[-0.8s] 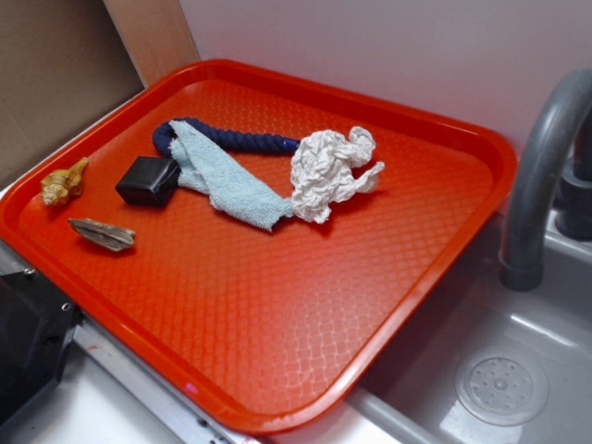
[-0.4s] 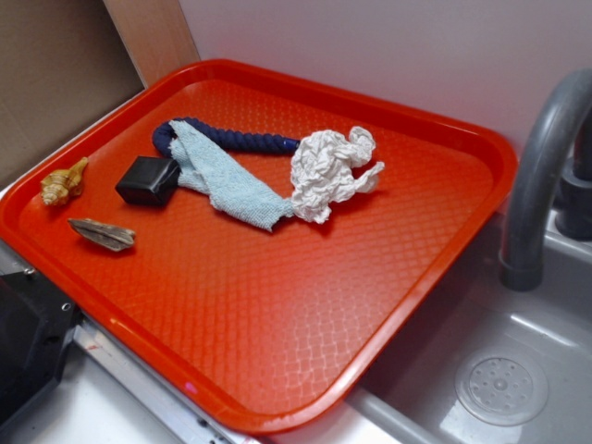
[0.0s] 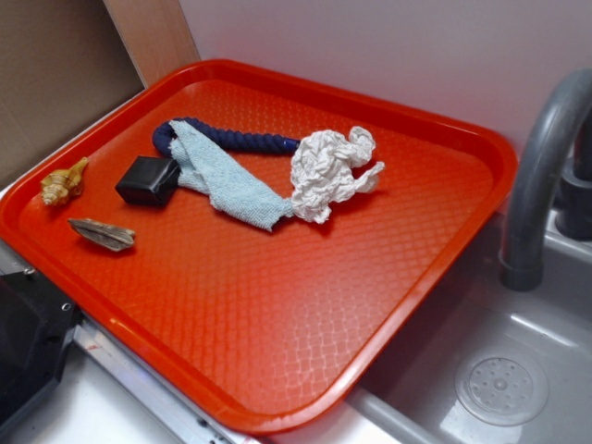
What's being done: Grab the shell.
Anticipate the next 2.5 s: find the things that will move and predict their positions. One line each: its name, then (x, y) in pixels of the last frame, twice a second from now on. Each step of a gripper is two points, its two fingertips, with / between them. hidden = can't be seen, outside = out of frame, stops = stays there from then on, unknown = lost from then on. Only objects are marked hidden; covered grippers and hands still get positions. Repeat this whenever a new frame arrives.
orange-brown spiral seashell: (63, 183) (63, 183) (63, 183) (68, 171) (48, 109) (28, 47)
robot's right gripper: outside outside/(30, 143) (41, 171)/(88, 174) (74, 175)/(113, 179) (69, 157)/(99, 166) (48, 50)/(72, 63)

